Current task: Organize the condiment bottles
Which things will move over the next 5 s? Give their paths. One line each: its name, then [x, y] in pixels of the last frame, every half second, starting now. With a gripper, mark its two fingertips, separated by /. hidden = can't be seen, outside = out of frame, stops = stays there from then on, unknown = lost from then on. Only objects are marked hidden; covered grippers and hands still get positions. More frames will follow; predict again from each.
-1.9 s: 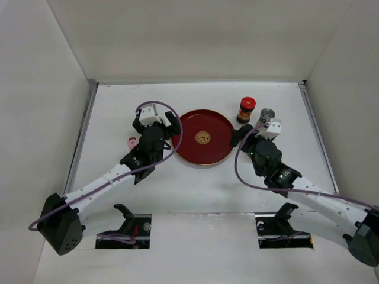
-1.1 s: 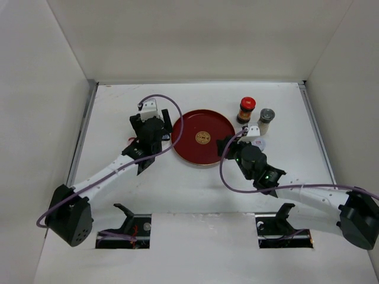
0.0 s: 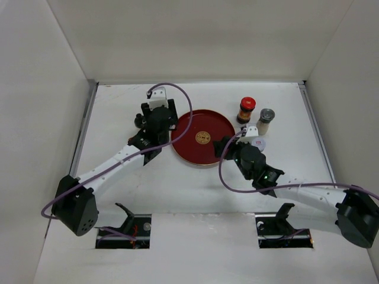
red-lidded sauce jar: [246, 110] [246, 110] [246, 110] [246, 110] [246, 110] [246, 110] [245, 110] [238, 102] [216, 109] [215, 114] [215, 114]
robot's left gripper: [156, 110]/[170, 109] [183, 109]/[196, 109] [183, 106]/[203, 106] [168, 107]/[189, 105] [167, 136]/[184, 135] [166, 134]/[183, 133] [166, 134]/[183, 133] [166, 134]/[183, 133] [162, 134]/[179, 132] stops
robot's right gripper: [214, 140]/[229, 139] [217, 138]/[232, 138] [219, 138]/[235, 138] [228, 124]/[238, 125] [242, 93]/[262, 97] [239, 105]/[258, 105] [239, 106]/[253, 106] [233, 98]/[248, 98] [207, 107]/[221, 104] [206, 111]/[223, 108] [247, 94]/[268, 98]

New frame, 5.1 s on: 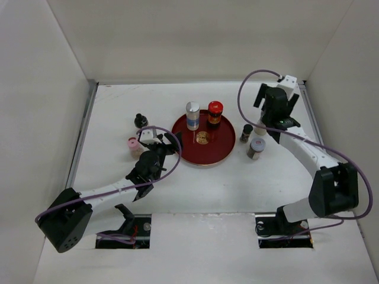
gray-topped glass grinder: [265, 121] [263, 121] [252, 109] [225, 130] [209, 133] [205, 131] stops
small dark spice jar: [246, 133] [246, 133] [246, 133] [246, 133] [246, 133] [246, 133] [246, 133] hidden hidden [224, 126] [224, 126]
robot's right gripper: [262, 98]/[283, 104] [257, 112]/[275, 117] [257, 100]/[272, 104] [216, 123]/[231, 121] [200, 126]/[214, 123] [201, 122]/[220, 119] [240, 120]/[258, 123] [244, 127]/[252, 129] [235, 117]/[244, 118] [222, 121]/[231, 121] [219, 121]/[234, 121]

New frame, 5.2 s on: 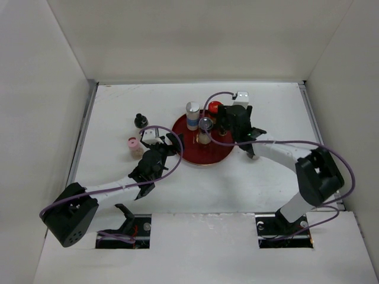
short white-lidded jar: [256, 148] [256, 148] [256, 148] hidden hidden hidden [217, 144] stops
robot's left gripper: [164, 136]/[181, 134] [165, 136]/[182, 134] [165, 136]/[182, 134] [164, 136]/[181, 133] [161, 136]/[178, 133] [154, 133]/[173, 128] [128, 137]/[147, 128] [123, 145]/[139, 137] [135, 141]/[145, 137] [170, 117]/[180, 114] [177, 123]/[188, 122]
robot's right gripper: [220, 116]/[238, 117] [248, 131]/[268, 136] [251, 141]/[264, 146] [235, 139]/[249, 141] [212, 139]/[226, 138] [209, 137]/[227, 136] [215, 138]/[234, 136] [213, 142]/[228, 141] [213, 143]/[230, 141] [214, 142]/[232, 141] [215, 142]/[233, 140]

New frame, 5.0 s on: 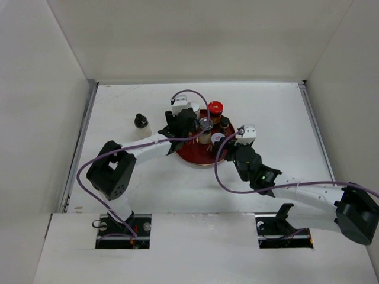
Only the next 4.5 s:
white bottle with black nozzle cap: [142, 126] hidden hidden hidden hidden hidden [188, 147] [197, 147] stops
robot's left gripper: [177, 123]/[189, 121] [167, 122]/[184, 120] [132, 120]/[151, 112] [134, 120]/[147, 115] [136, 122]/[147, 118] [147, 127]/[160, 124] [182, 140]/[195, 141] [190, 139]/[203, 141] [170, 125]/[193, 123] [128, 140]/[146, 129]
robot's right gripper: [216, 141]/[234, 140] [217, 141]/[235, 140] [216, 142]/[235, 140] [215, 142]/[235, 141] [215, 142]/[235, 141] [216, 142]/[235, 141] [222, 139]/[238, 139] [233, 135]/[245, 137] [233, 135]/[249, 138] [238, 137]/[247, 139]

